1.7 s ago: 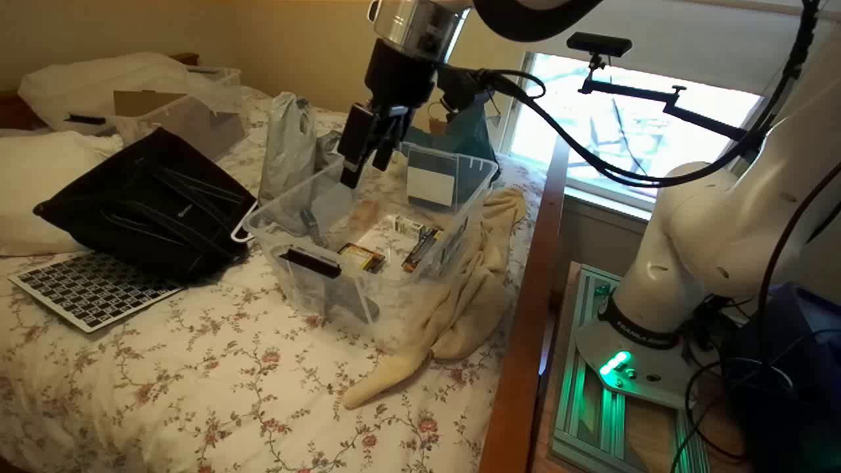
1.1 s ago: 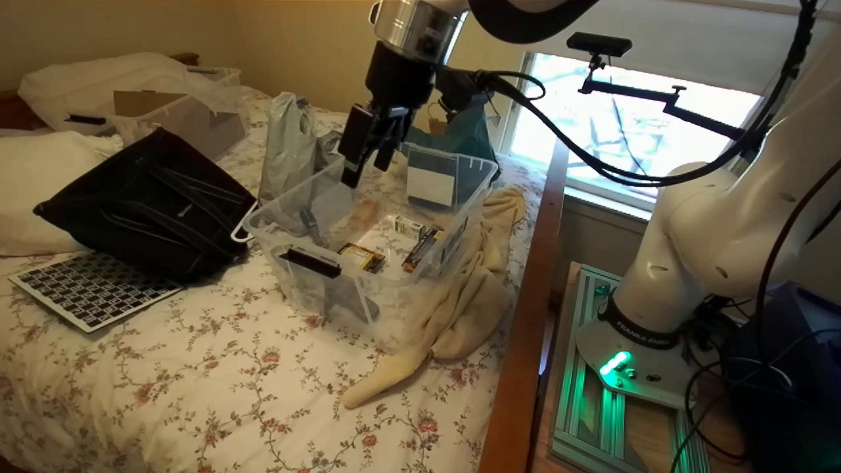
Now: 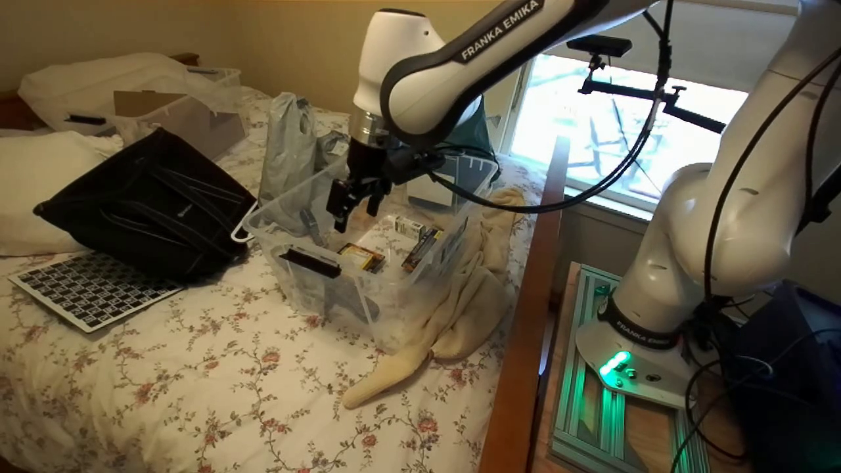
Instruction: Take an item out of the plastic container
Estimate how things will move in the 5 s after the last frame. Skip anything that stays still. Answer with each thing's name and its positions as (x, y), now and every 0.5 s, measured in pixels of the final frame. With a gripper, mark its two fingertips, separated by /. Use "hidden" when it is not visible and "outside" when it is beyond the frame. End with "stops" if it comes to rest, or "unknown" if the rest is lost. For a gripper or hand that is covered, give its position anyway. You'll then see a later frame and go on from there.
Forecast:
gripper: (370, 214)/(341, 229) (366, 225)/(337, 241) (369, 230)/(340, 245) (373, 239)/(344, 250) (364, 252)/(335, 263) (358, 264)/(330, 275) (356, 271)/(327, 283) (361, 271)/(332, 283) (370, 271)/(342, 283) (376, 273)/(350, 288) (370, 277)/(342, 293)

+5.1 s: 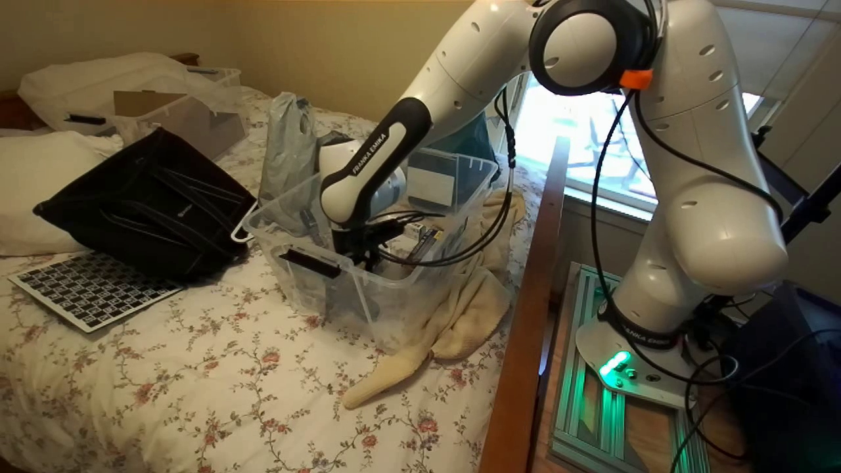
gripper: (369, 278)/(342, 294) (363, 283)/(342, 296) (358, 286)/(345, 294) (356, 280)/(343, 287) (358, 265)/(344, 271) (367, 256)/(347, 263) (371, 257)/(340, 268) (366, 263)/(335, 274) (362, 270)/(332, 282) (365, 277)/(337, 288) (366, 281)/(342, 290)

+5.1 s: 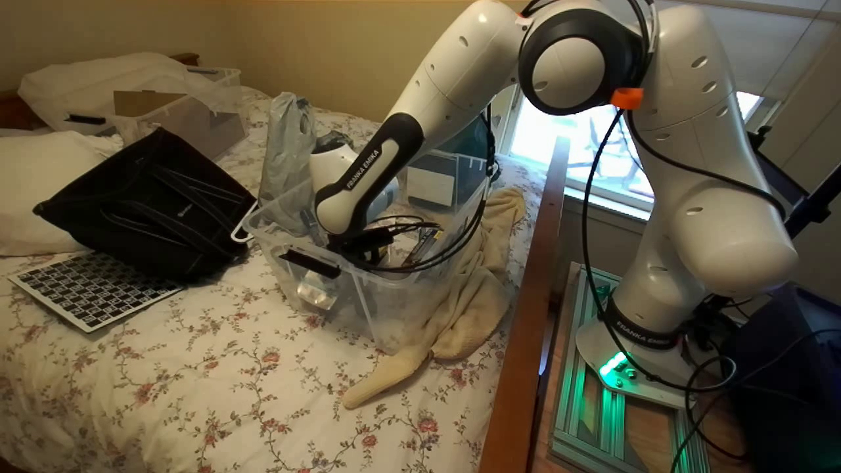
gripper: (369, 279)/(341, 290) (373, 276)/(341, 288) (381, 273)/(349, 283) (385, 270)/(352, 278) (387, 265)/(354, 270) (392, 265)/(359, 269) (394, 267)/(361, 271) (390, 272)/(357, 277) (390, 277)/(357, 282) (383, 280)/(360, 283) (379, 280)/(361, 283)

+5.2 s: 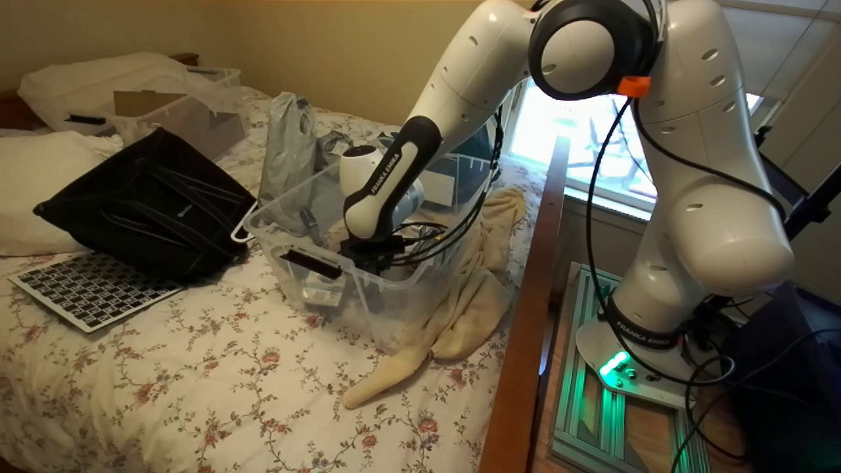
black cylindrical object: (368, 292) (369, 290) (369, 290) (369, 290) (369, 290) (369, 290) (371, 284) (382, 264) (389, 238) (379, 210) (371, 218)
gripper: (377, 280)/(359, 282) (373, 274)/(355, 276) (379, 271)/(352, 273) (387, 274)/(353, 278) (390, 279)/(359, 283) (383, 282)/(365, 285) (380, 277)/(361, 279) (390, 258)/(370, 262) (396, 228)/(377, 234) (383, 201)/(364, 209) (365, 173)/(346, 183)

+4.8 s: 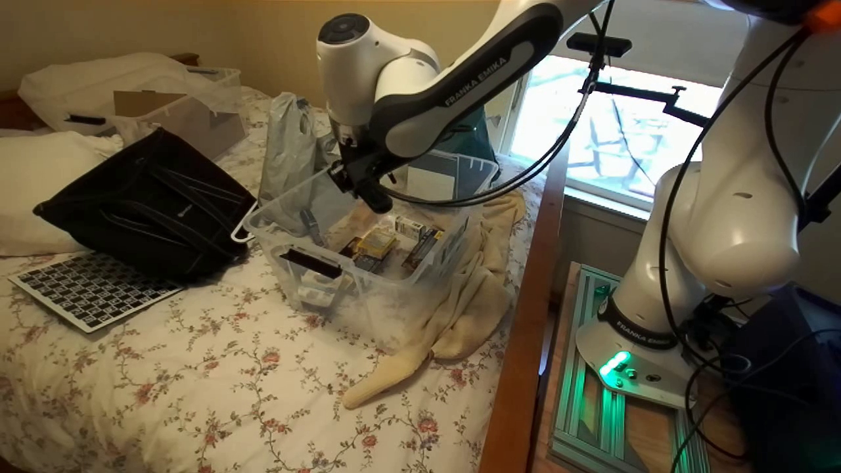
black cylindrical object: (371, 193) (371, 255) (388, 278) stops
gripper: (374, 184)/(355, 194) (345, 161)/(326, 172) (336, 174)/(316, 187) (355, 206)/(322, 222) (366, 232)/(330, 243) (374, 239)/(339, 248) (389, 240)/(354, 243) (400, 250)/(368, 252) (400, 260)/(368, 262) (392, 262)/(360, 261) (399, 240)/(369, 240)

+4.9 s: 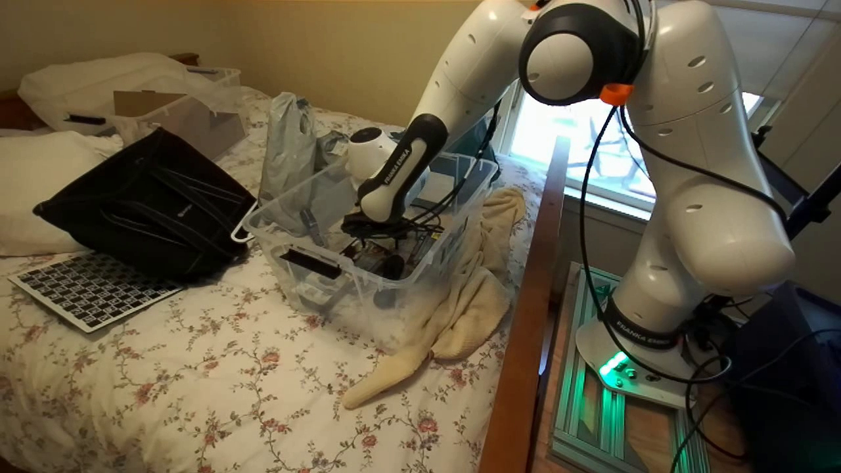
gripper: (396, 246)/(366, 245) (401, 236)/(371, 235) (401, 236)/(371, 235) (405, 231)/(376, 232) (410, 220)/(382, 223) (406, 215)/(381, 224) (399, 214)/(378, 227) (394, 216)/(376, 231) (390, 221)/(371, 237) (393, 224)/(376, 241) (389, 232)/(382, 240)

